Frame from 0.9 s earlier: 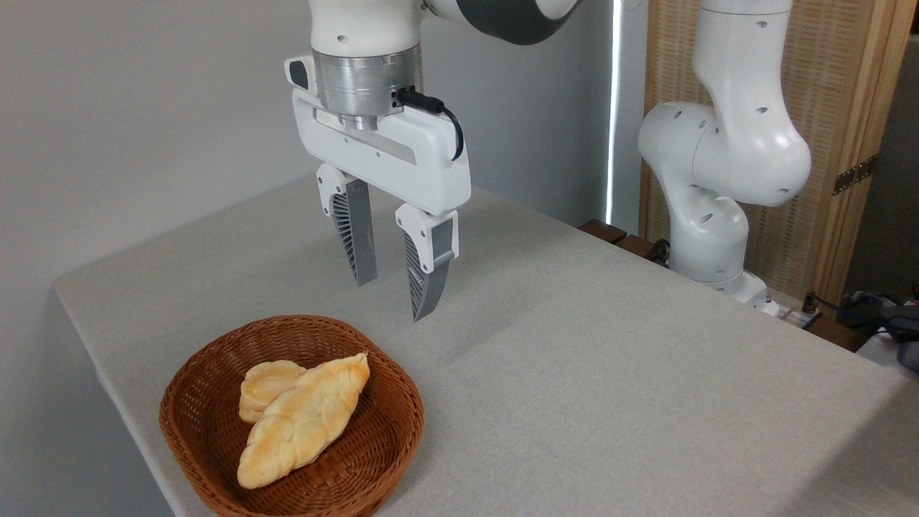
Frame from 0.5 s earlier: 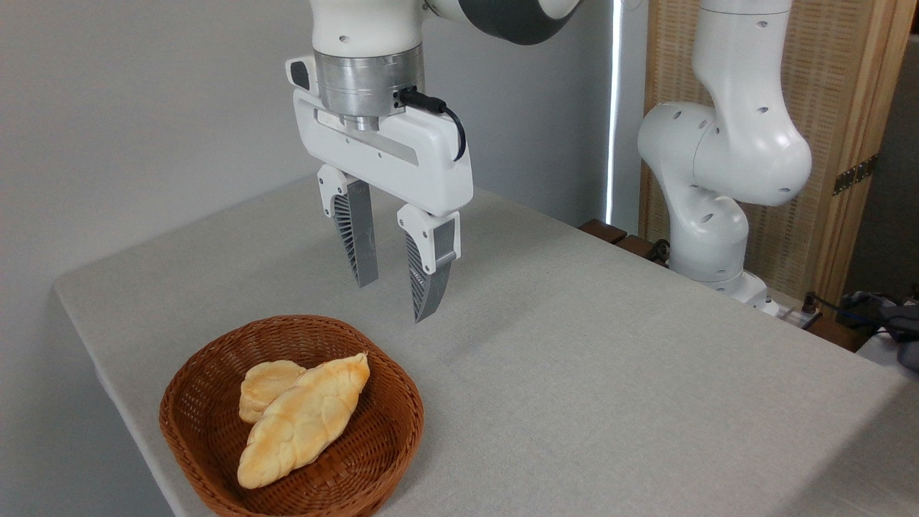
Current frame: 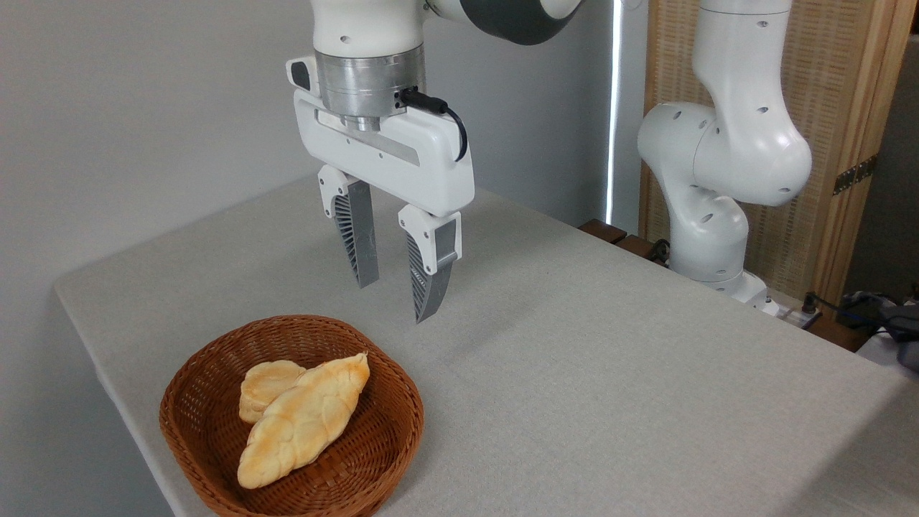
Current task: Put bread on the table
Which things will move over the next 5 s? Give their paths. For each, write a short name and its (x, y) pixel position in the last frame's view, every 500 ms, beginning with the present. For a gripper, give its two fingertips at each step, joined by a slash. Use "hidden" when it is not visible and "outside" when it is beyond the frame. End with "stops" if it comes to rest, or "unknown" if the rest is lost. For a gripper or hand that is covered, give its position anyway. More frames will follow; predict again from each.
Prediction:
long braided bread: (303, 419) (303, 419) (303, 419) (303, 419) (304, 420) (308, 423) (313, 416) (329, 371) (365, 338) (430, 323) (469, 317)
robot gripper: (368, 286)/(425, 322) (352, 292)/(406, 327) (334, 329)/(382, 365) (316, 366)/(357, 403) (307, 391)/(339, 426) (310, 401)/(333, 429) (315, 397)/(332, 422) (333, 352)/(350, 375) (368, 320)/(385, 342) (429, 307)/(448, 327) (459, 303)/(482, 323)

